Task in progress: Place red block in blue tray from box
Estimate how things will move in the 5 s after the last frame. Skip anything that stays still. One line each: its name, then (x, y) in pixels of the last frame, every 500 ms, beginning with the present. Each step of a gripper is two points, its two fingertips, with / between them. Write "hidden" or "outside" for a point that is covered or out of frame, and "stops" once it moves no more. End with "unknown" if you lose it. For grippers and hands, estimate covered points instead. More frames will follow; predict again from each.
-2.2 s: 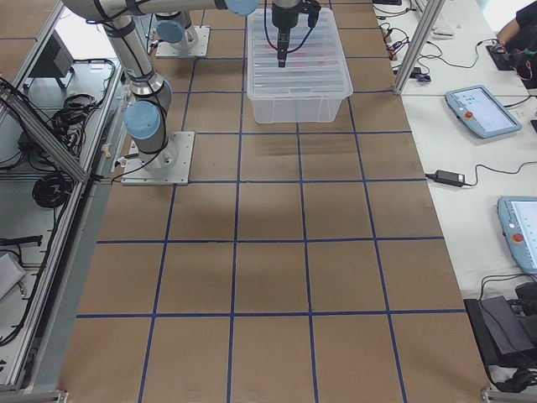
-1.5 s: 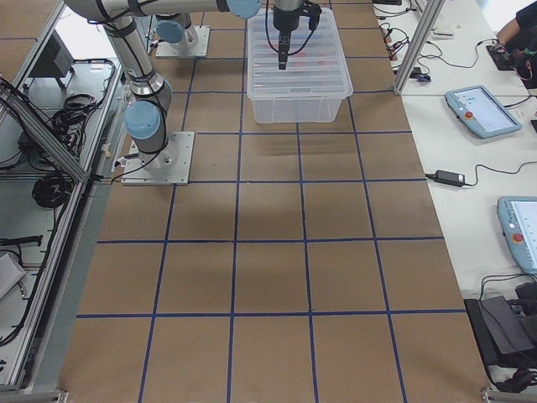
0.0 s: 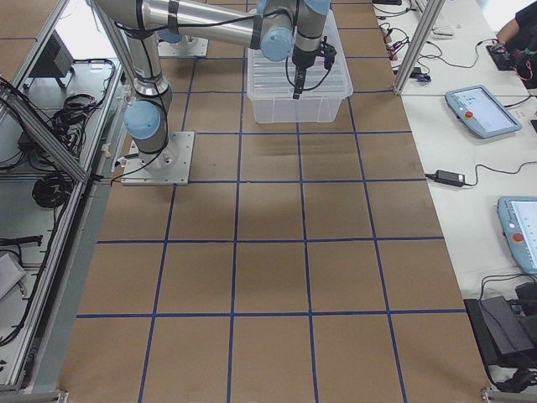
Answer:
clear plastic box lid: (297, 50) (297, 50) (297, 50) (298, 56) (299, 63) (300, 71) (300, 79) (300, 83) stops
robot's left gripper: outside outside outside outside outside outside outside/(290, 2) outside/(294, 10) (297, 10)/(299, 21) (296, 26)/(298, 37) (297, 34)/(298, 45)
robot's right gripper: (297, 82)/(295, 98) (301, 91)/(300, 107) (303, 94)/(302, 111) (304, 99)/(304, 115) (306, 110)/(305, 127) (307, 120)/(309, 138) (307, 131)/(311, 149) (307, 137)/(313, 156) (307, 139)/(312, 158) (309, 132)/(314, 151) (300, 114)/(302, 133)

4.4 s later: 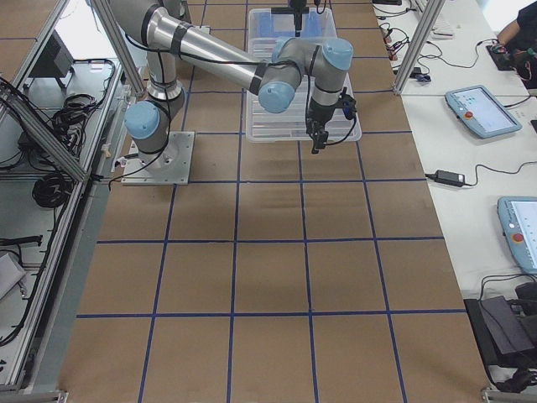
robot's left gripper: (297, 23)/(298, 34) (297, 34)/(298, 45) (296, 39)/(299, 50) (298, 46)/(302, 56) (298, 51)/(300, 57) (300, 46)/(301, 50) (302, 24)/(303, 28) outside/(299, 1) outside outside (289, 9)/(289, 12)
robot's right gripper: (309, 134)/(314, 153) (302, 117)/(304, 136) (295, 105)/(295, 124) (287, 106)/(287, 125) (286, 103)/(285, 122) (288, 102)/(287, 121) (290, 104)/(290, 123) (290, 105)/(290, 124) (289, 106)/(289, 125) (294, 110)/(294, 129) (304, 126)/(306, 144)

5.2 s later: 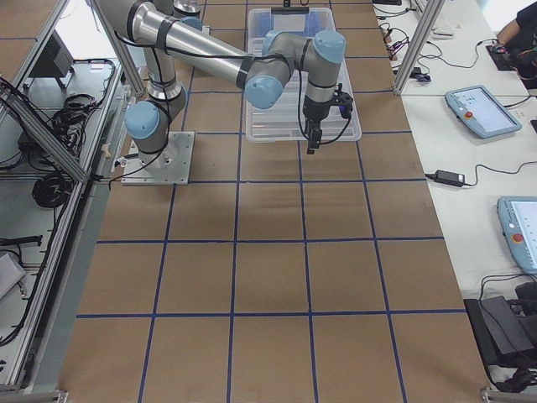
clear plastic box lid: (300, 86) (300, 86) (300, 86) (300, 84) (300, 76) (299, 67) (299, 58) (297, 52) stops
robot's left gripper: (287, 15)/(287, 19) (291, 7)/(291, 14) outside/(294, 1) outside outside outside stops
robot's right gripper: (308, 134)/(310, 153) (307, 144)/(310, 164) (306, 146)/(309, 165) (304, 144)/(306, 164) (306, 133)/(308, 153) (307, 120)/(308, 138) (307, 108)/(307, 125) (305, 101)/(305, 118) (306, 97)/(305, 114) (305, 86)/(303, 103) (292, 67)/(289, 83)

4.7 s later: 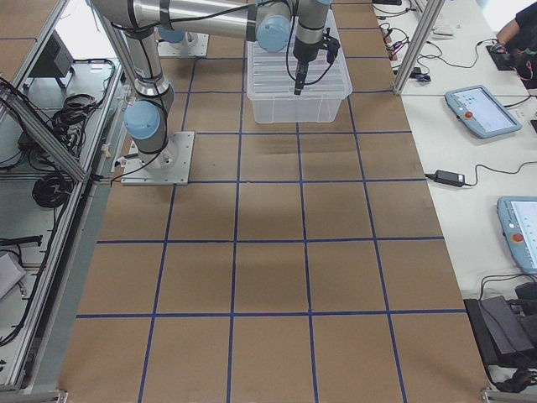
robot's right gripper: (300, 77)/(297, 94) (289, 62)/(285, 79) stops

